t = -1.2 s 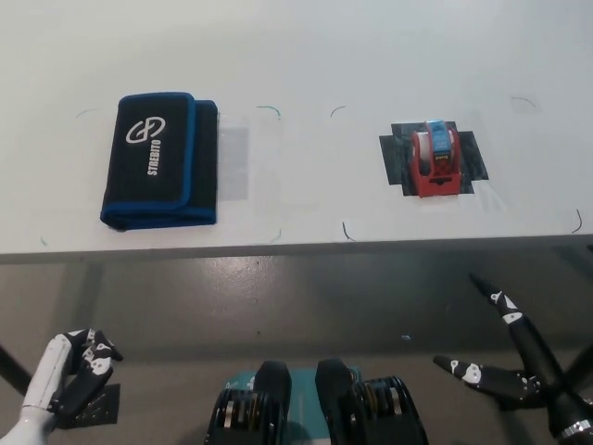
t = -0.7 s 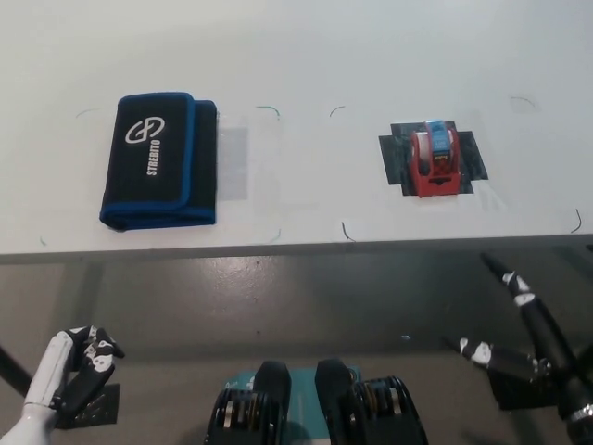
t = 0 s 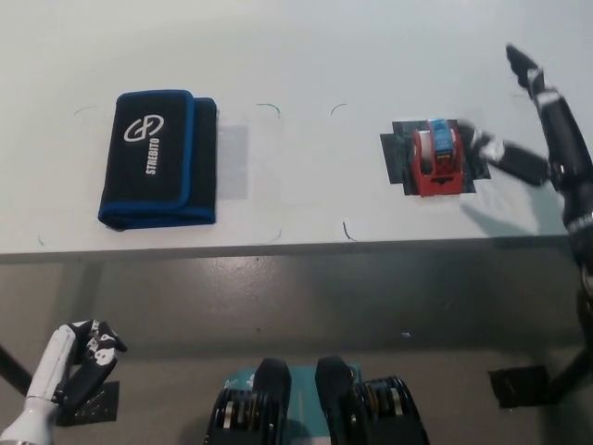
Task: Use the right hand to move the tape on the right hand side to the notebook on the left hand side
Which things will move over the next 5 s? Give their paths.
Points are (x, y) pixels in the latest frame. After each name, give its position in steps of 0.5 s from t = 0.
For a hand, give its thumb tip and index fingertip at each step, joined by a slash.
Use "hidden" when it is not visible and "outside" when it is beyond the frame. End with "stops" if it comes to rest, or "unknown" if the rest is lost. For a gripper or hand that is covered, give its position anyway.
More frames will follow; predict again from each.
red tape dispenser: (435, 159) (435, 159) (435, 159) (435, 159) (435, 159) (422, 157) (418, 157) (381, 163) (330, 174) (277, 187) (249, 197)
left robot hand: (125, 350)/(102, 328) (126, 346)/(103, 324) (127, 340)/(104, 319) (128, 341)/(104, 320) (128, 348)/(105, 325) (129, 349)/(106, 326) (130, 348)/(106, 326) (130, 349)/(107, 326) (133, 349)/(110, 325) (136, 348)/(112, 324) (139, 348)/(115, 324)
right robot hand: (459, 124)/(509, 47) (442, 68)/(485, 10) (437, 104)/(475, 58) (438, 155)/(481, 109) (435, 154)/(476, 110) (422, 142)/(456, 108) (398, 147)/(428, 109) (346, 153)/(382, 115) (290, 163)/(328, 125) (236, 175)/(271, 136) (208, 184)/(240, 145)

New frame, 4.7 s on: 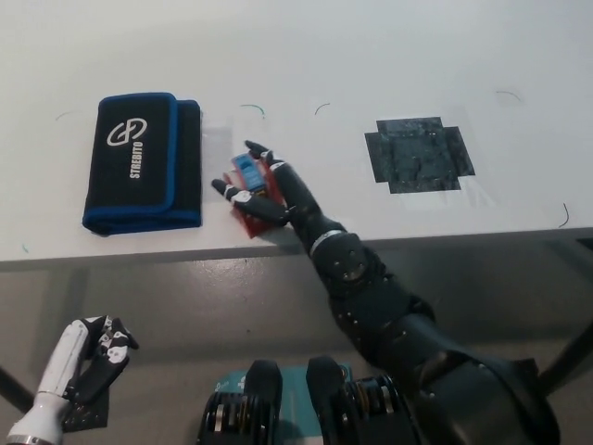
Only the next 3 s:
right robot hand: (213, 183)/(246, 143) (205, 186)/(236, 146) (216, 185)/(244, 135) (270, 170)/(295, 101) (350, 248)/(373, 168) (416, 332)/(440, 254) (435, 359)/(460, 289)

